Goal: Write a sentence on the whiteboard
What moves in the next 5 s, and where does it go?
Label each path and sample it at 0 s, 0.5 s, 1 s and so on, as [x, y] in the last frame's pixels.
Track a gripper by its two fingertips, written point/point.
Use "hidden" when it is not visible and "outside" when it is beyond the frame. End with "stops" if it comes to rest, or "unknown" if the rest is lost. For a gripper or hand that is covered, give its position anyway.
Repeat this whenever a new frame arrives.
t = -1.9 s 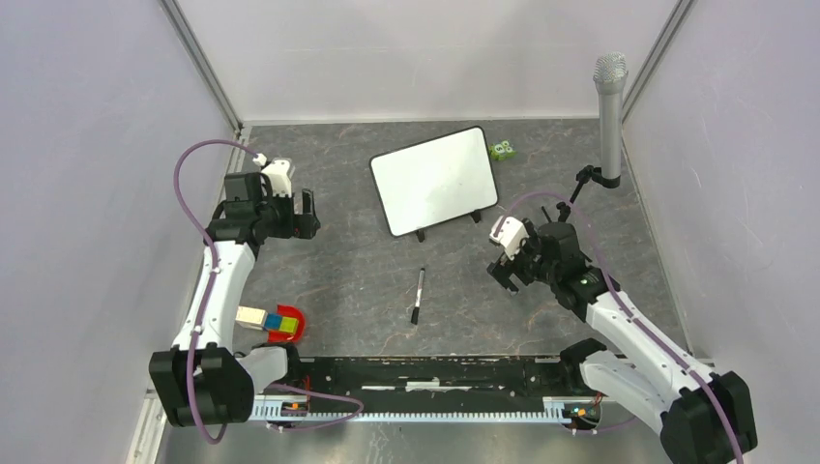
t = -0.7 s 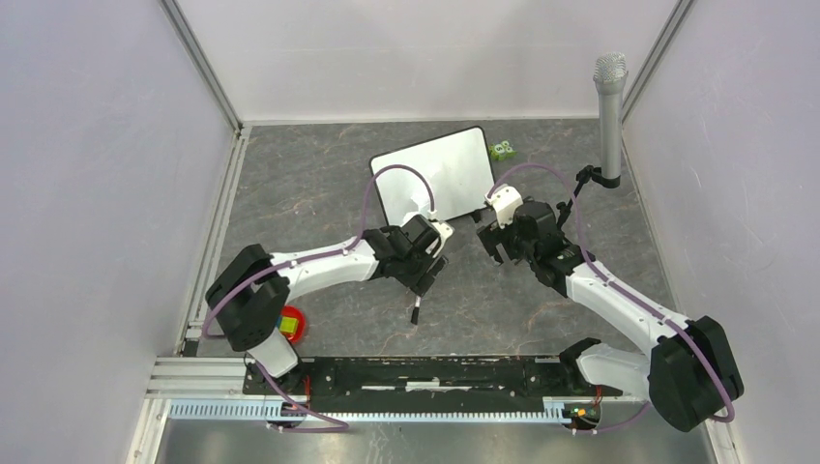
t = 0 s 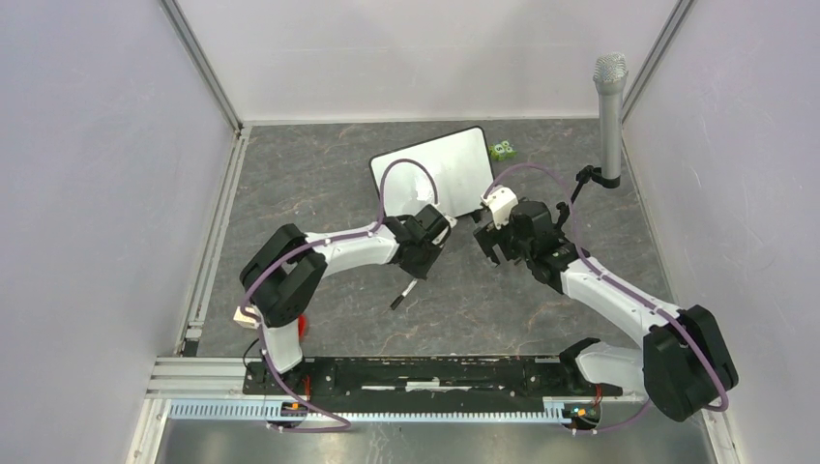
whiteboard: [434, 181] [434, 181] [434, 181] [434, 181] [434, 181] [424, 211] [410, 243] [400, 267] stops
white marker: [410, 288] [385, 240] [355, 225] [350, 222] [351, 214] [348, 208] [347, 204] [347, 201] [361, 200] [379, 220] [380, 241]
black marker cap: [397, 302] [377, 256] [351, 243] [346, 241] [347, 236] [344, 231] [343, 227] [343, 224] [356, 224] [366, 242] [363, 259]
robot's left gripper: [420, 274]/[420, 274] [396, 219]/[396, 219] [361, 198]/[361, 198] [358, 197]/[358, 197] [358, 191]/[358, 191] [354, 185]/[354, 185] [349, 180]/[349, 180] [352, 179]/[352, 179] [365, 179]/[365, 179] [395, 202]/[395, 202] [395, 230]/[395, 230]
robot's right gripper: [487, 246]/[516, 226] [479, 233]/[502, 218] [469, 218]/[486, 209] [466, 214]/[481, 206] [476, 209]/[476, 209] [473, 235]/[473, 235] [454, 269]/[455, 269] [449, 294]/[461, 284] [436, 298]/[448, 276] [422, 246]/[430, 214] [412, 240]/[415, 222]

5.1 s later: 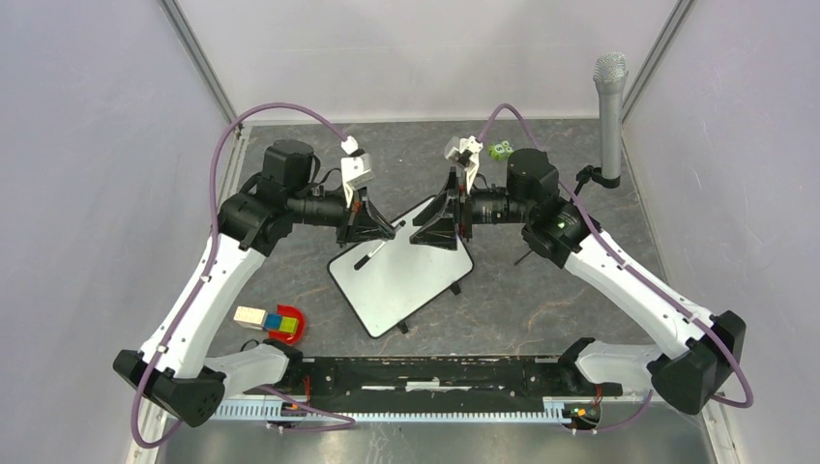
white marker: [379, 245] [386, 256] [389, 254] [398, 236] [402, 211] [403, 206] [401, 217] [402, 231] [402, 245] [404, 253] [406, 255]
black marker cap: [363, 261] [365, 270] [367, 268] [376, 250] [376, 225] [374, 222] [375, 234] [376, 244] [376, 254] [378, 260] [381, 262]
robot's left gripper: [395, 233]/[395, 233] [400, 245]/[400, 245] [403, 244]/[403, 244] [400, 237]/[403, 252] [378, 218]/[387, 245] [379, 222]/[386, 238] [383, 236]/[383, 236] [386, 263]/[386, 263] [391, 264]/[391, 264] stops
robot's right gripper: [410, 238]/[413, 221] [407, 232]/[409, 223] [403, 237]/[405, 229] [406, 231]/[406, 231] [421, 191]/[421, 191] [421, 190]/[421, 190] [421, 212]/[423, 201] [429, 243]/[426, 221] [411, 253]/[410, 244] [407, 253]/[406, 246] [408, 256]/[407, 250]

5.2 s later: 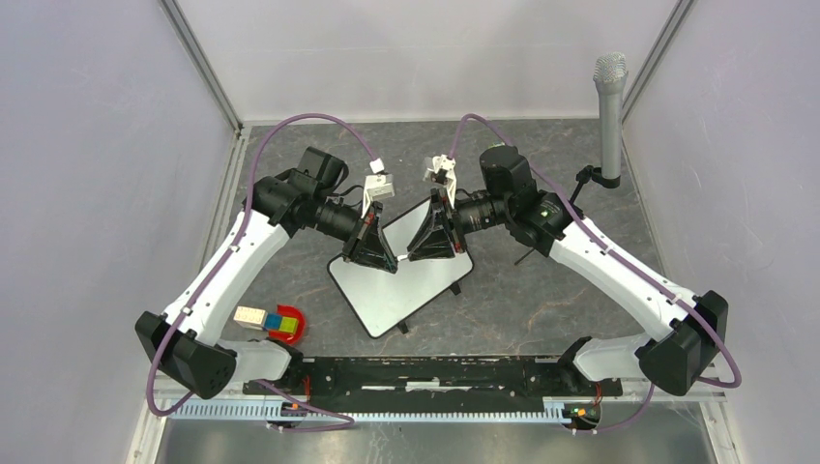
whiteboard: [400, 267] [400, 267] [400, 267] [400, 267] [400, 267] [400, 267] [400, 267] [400, 267] [405, 267] [414, 268] [420, 268]
white marker: [407, 256] [409, 258] [420, 240] [437, 233] [442, 258] [443, 265] [444, 267] [442, 270] [439, 272] [436, 271] [430, 267]
black marker cap: [382, 263] [383, 264] [374, 248] [339, 235] [327, 245] [326, 253] stops
robot's left gripper: [397, 266]/[397, 266] [398, 268]/[398, 268] [387, 265]/[387, 265] [341, 219]/[341, 219] [333, 244]/[333, 244] [331, 248]/[337, 251] [328, 235]/[341, 241] [351, 225]/[361, 232] [383, 245]/[383, 245] [401, 244]/[401, 244] [356, 222]/[365, 229]
robot's right gripper: [408, 257]/[408, 251] [409, 256]/[409, 254] [427, 225]/[427, 222] [437, 232]/[437, 230] [440, 257]/[440, 255] [440, 263]/[440, 261] [441, 263]/[441, 260] [440, 267]/[441, 264] [437, 270]/[437, 267] [437, 273]/[437, 270] [428, 268]/[428, 265]

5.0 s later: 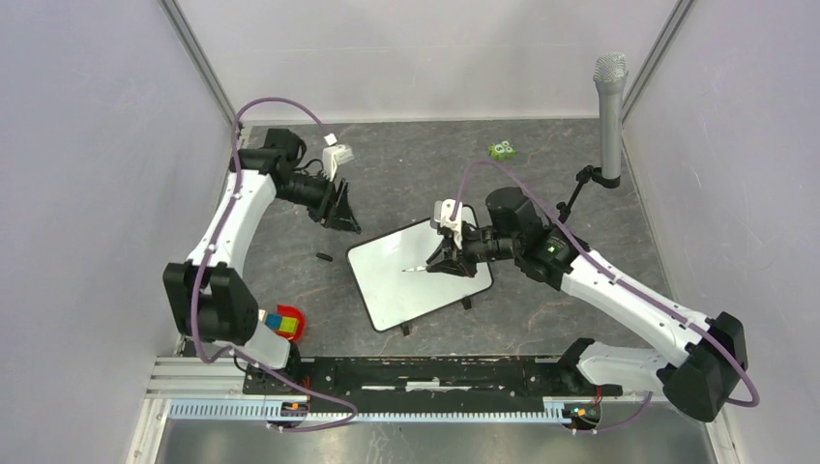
white marker: [429, 267] [403, 255] [393, 256] [384, 257] [382, 255] [382, 256] [388, 268] [392, 272] [394, 269] [397, 266] [399, 262]
robot's left gripper: [353, 223]/[362, 230] [358, 237]/[363, 240] [361, 240]/[364, 242] stops
robot's right gripper: [426, 267]/[427, 264] [399, 254]/[399, 251] [384, 255]/[385, 252] [376, 256]/[377, 253] [372, 253]/[372, 250] [372, 253]/[372, 250] [382, 270]/[383, 267] [384, 274]/[384, 271] [392, 272]/[392, 269] [393, 268]/[393, 265] [392, 262]/[392, 259]

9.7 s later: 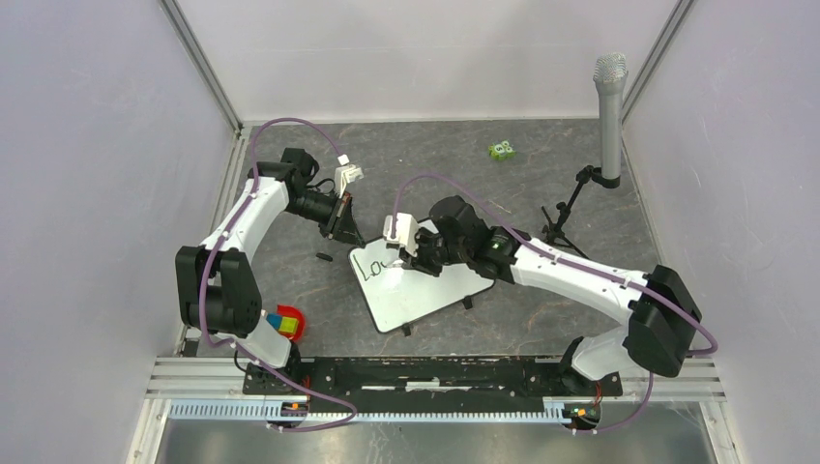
white marker: [413, 263] [414, 254] [415, 249] [419, 253] [421, 253] [424, 251] [422, 248] [421, 252] [425, 258] [430, 257] [439, 242]
robot's right gripper: [404, 262]/[404, 260] [408, 261]/[409, 258] [408, 250]/[408, 247] [413, 256]/[413, 253] [414, 255]/[414, 252] [419, 251]/[419, 248] [416, 248]/[416, 245] [411, 252]/[411, 249] [416, 260]/[416, 257] [423, 260]/[423, 257] [431, 243]/[431, 240]

